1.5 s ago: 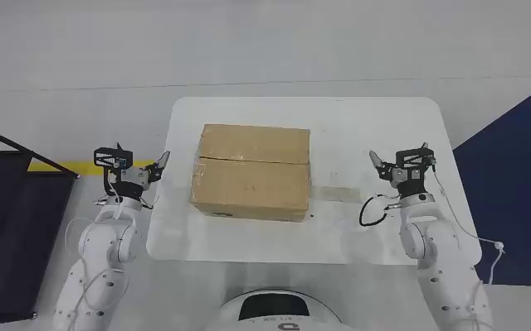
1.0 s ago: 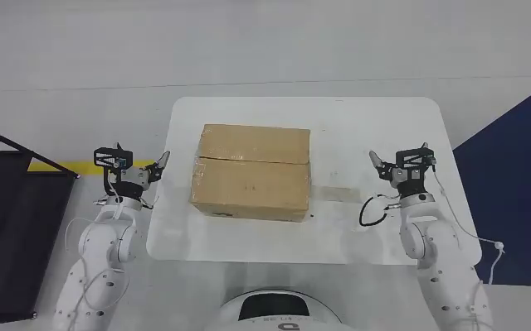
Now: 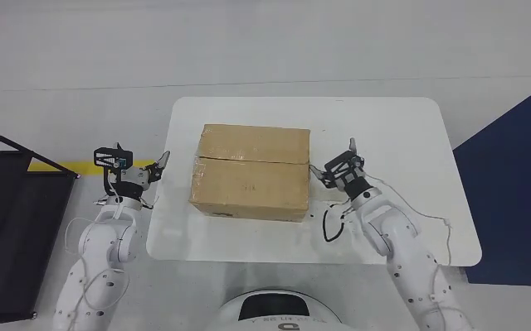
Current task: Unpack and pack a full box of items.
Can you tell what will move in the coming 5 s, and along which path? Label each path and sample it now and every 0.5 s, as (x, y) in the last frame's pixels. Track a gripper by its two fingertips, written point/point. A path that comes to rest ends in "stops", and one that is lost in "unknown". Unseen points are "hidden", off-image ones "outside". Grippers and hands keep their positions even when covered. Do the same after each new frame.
cardboard box: (251, 172) (251, 172) (251, 172) (251, 172) (251, 172) (251, 172) (251, 178) (250, 184) (250, 186) stops
robot's right gripper: (305, 169)/(348, 140) (305, 189)/(338, 148) (305, 221)/(327, 168) (309, 213)/(337, 166) (312, 171)/(350, 135) (299, 182)/(329, 140) (296, 221)/(314, 167) (293, 225)/(312, 176) (293, 225)/(313, 175) (307, 195)/(331, 144) (297, 171)/(323, 129)

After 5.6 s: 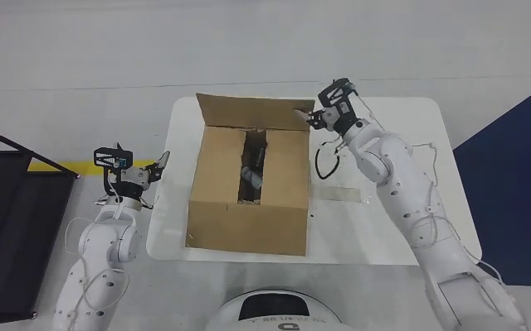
cardboard box: (251, 175) (251, 179) (251, 175) (251, 175) (251, 175) (251, 175) (251, 175) (254, 175) (258, 175) (265, 175) (265, 175)
robot's left gripper: (115, 145)/(170, 153) (115, 145)/(170, 153) (115, 145)/(170, 153) (141, 128)/(196, 146) (190, 128)/(231, 159) (221, 117)/(259, 155) (234, 126)/(264, 163) (243, 113)/(279, 152) (282, 106)/(314, 153) (302, 117)/(328, 161) (249, 108)/(291, 146)
robot's right gripper: (291, 114)/(330, 84) (297, 110)/(335, 92) (314, 139)/(349, 107) (330, 165)/(364, 131) (323, 168)/(359, 133) (319, 169)/(355, 136) (312, 167)/(347, 137) (306, 171)/(338, 139) (338, 166)/(372, 133) (392, 186)/(426, 148) (375, 178)/(410, 142)

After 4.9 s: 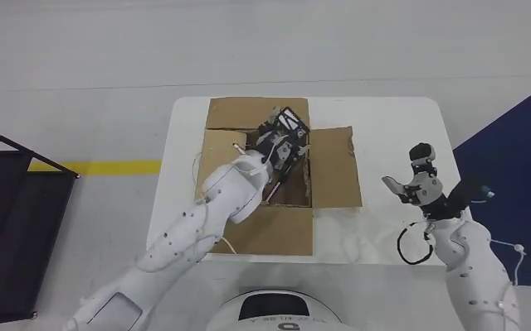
cardboard box: (265, 175) (265, 175) (265, 175) (265, 175) (265, 175) (265, 175) (265, 175) (265, 175) (256, 174) (251, 173) (251, 173)
robot's left gripper: (272, 107)/(309, 147) (170, 121)/(218, 147) (164, 132)/(204, 154) (164, 132)/(204, 154) (164, 132)/(204, 154) (164, 132)/(204, 154) (164, 132)/(204, 154) (129, 134)/(172, 150) (112, 141)/(155, 153) stops
robot's right gripper: (381, 180)/(416, 144) (362, 173)/(396, 137) (357, 170)/(390, 134) (289, 187)/(308, 134) (259, 185)/(277, 135) (245, 187)/(258, 141) (228, 185)/(242, 136) (207, 183)/(222, 133) (184, 184)/(199, 138) (168, 180)/(183, 130) (214, 192)/(235, 135)

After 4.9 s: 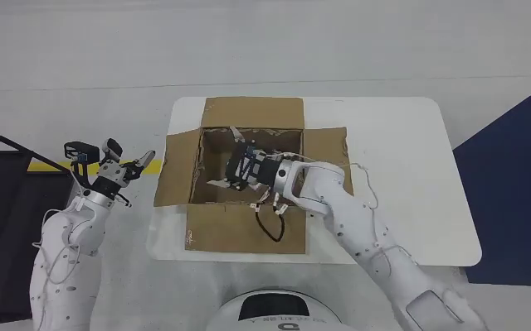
robot's right gripper: (206, 188)/(227, 131) (216, 193)/(238, 136) (230, 196)/(250, 140) (229, 195)/(249, 140) (221, 195)/(240, 143) (221, 196)/(240, 144) (217, 199)/(237, 154) (227, 189)/(246, 160) (237, 189)/(253, 166) (238, 187)/(250, 169) (238, 176)/(243, 170)

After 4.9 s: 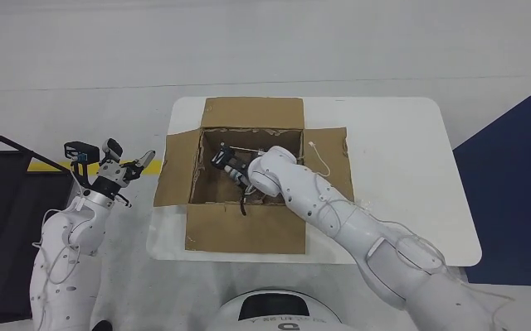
white bottle with teal label: (236, 175) (232, 166) (309, 161) (385, 156) (400, 180) (398, 176) (396, 179) stops
robot's right gripper: (240, 179)/(244, 173) (235, 172)/(241, 165) (282, 145)/(290, 138) (376, 160)/(386, 158) (396, 183)/(403, 184) (394, 180)/(401, 182) (390, 183)/(397, 184) (385, 181)/(403, 185) (384, 176)/(410, 181) (352, 160)/(399, 145) (329, 169)/(376, 142)

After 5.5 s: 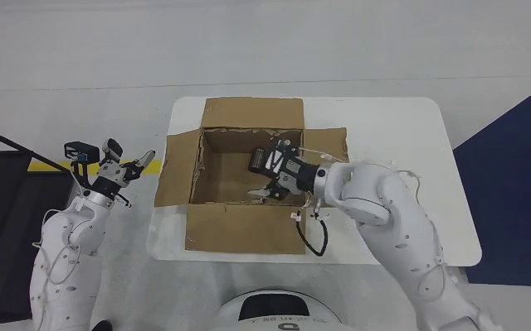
robot's right gripper: (248, 197)/(270, 143) (240, 182)/(263, 141) (253, 177)/(275, 140) (264, 171)/(279, 147) (264, 173)/(281, 143) (264, 163)/(268, 153) (273, 159)/(274, 157) (268, 162)/(272, 155) (269, 164)/(276, 155) (269, 156)/(269, 156) (270, 157)/(270, 157)

